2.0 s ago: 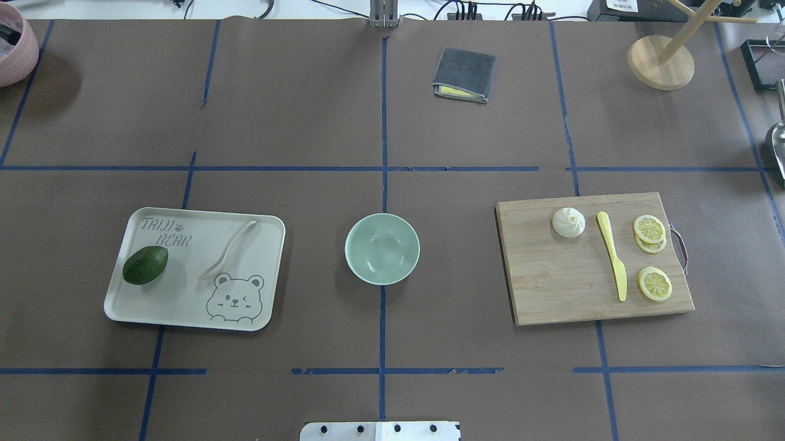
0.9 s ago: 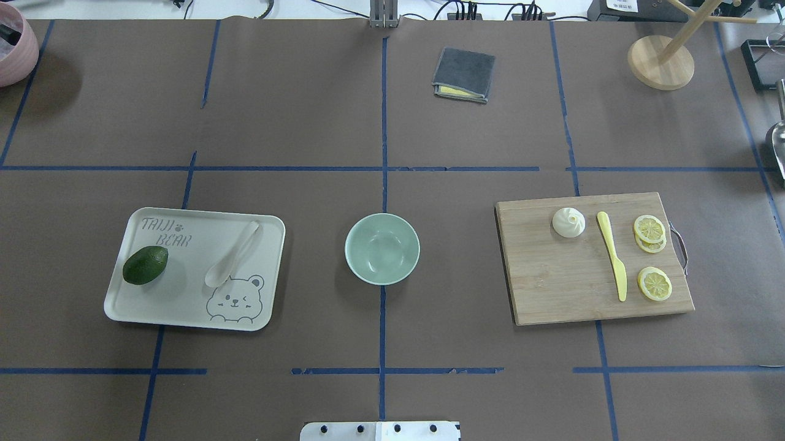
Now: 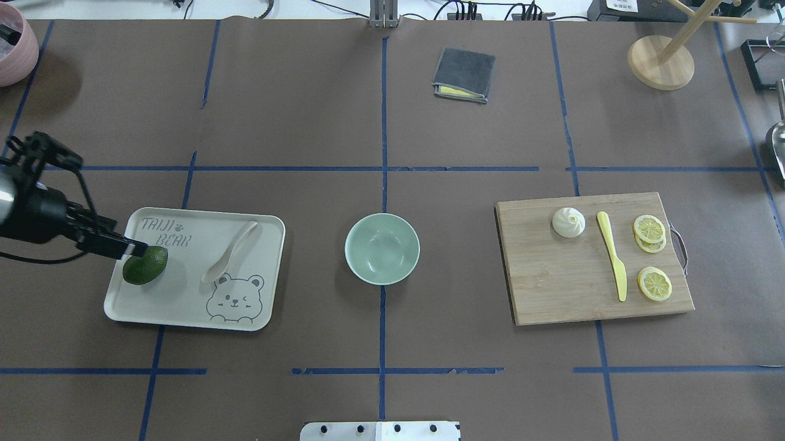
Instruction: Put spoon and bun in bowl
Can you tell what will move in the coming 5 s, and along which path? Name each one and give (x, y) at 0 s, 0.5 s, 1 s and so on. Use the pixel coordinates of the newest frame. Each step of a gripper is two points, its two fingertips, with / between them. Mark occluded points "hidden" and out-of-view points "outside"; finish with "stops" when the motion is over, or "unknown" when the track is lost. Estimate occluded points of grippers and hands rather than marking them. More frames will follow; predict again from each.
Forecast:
white soup spoon: (228, 256) (228, 256) (228, 256) (228, 256) (228, 256) (226, 254) (239, 251) (295, 247) (351, 243) (383, 239) (384, 238)
robot's left gripper: (113, 228)/(140, 250) (200, 253)/(233, 277) (221, 223)/(252, 247) (229, 222)/(256, 243) (234, 234)/(255, 251) (238, 241)/(249, 250) (252, 242)/(255, 244) (317, 239)/(320, 240) (380, 231)/(384, 231) (383, 219)/(388, 219) (356, 215)/(392, 213)

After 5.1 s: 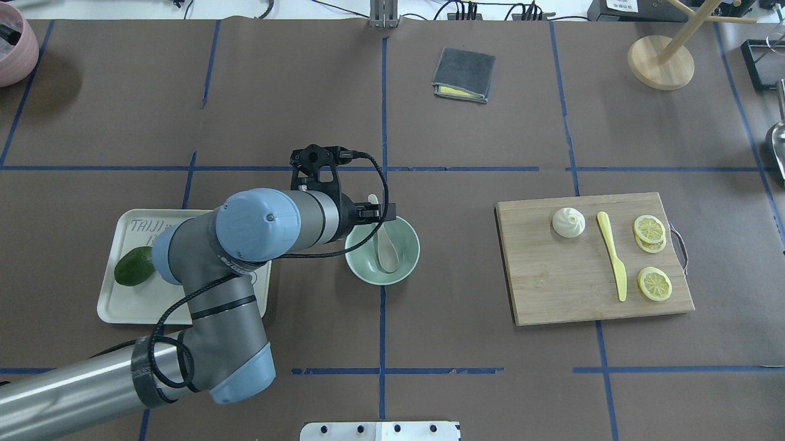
white bun: (568, 222) (568, 222) (568, 222) (568, 222) (568, 222) (567, 221) (564, 221) (553, 213) (485, 227) (426, 245) hidden
stacked lemon slices: (650, 233) (650, 233) hidden (650, 233) (649, 232) (647, 230) (644, 228) (636, 222) stops
robot's left gripper: (342, 212)/(385, 211) (265, 189)/(313, 195) (234, 187)/(282, 194) (233, 188)/(281, 194) (233, 188)/(281, 194) (234, 191)/(282, 196) (236, 193)/(284, 198) (236, 192)/(284, 197) (220, 191)/(270, 196) (193, 196)/(244, 202) (190, 197)/(241, 203)
robot's right gripper: outside (629, 253)/(671, 251) (563, 244)/(605, 244) (546, 232)/(588, 231) (543, 227)/(583, 226) (545, 225)/(582, 224) (548, 224)/(574, 223) (548, 218)/(555, 218) (479, 226)/(485, 227) (399, 254)/(405, 256) (378, 249)/(399, 256)

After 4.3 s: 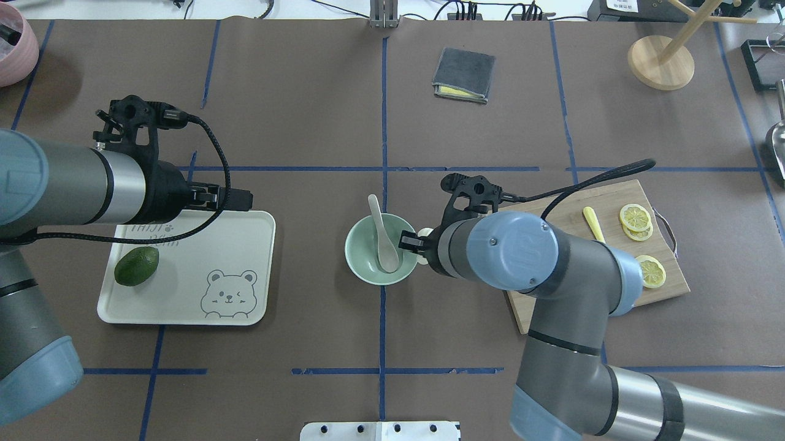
white bun: (426, 245) hidden hidden hidden (389, 262) (391, 261) stops
robot's left gripper: (200, 195)/(250, 201) (191, 197)/(241, 202) (190, 198)/(241, 203) (189, 199)/(239, 205) (160, 207)/(210, 218) (84, 201)/(129, 225) outside outside outside outside outside
robot's right gripper: (422, 247)/(428, 249) (388, 253)/(400, 257) (372, 247)/(397, 255) (372, 245)/(400, 255) (389, 236)/(420, 246) (482, 232)/(517, 240) (616, 201)/(659, 204) (779, 201)/outside outside outside outside

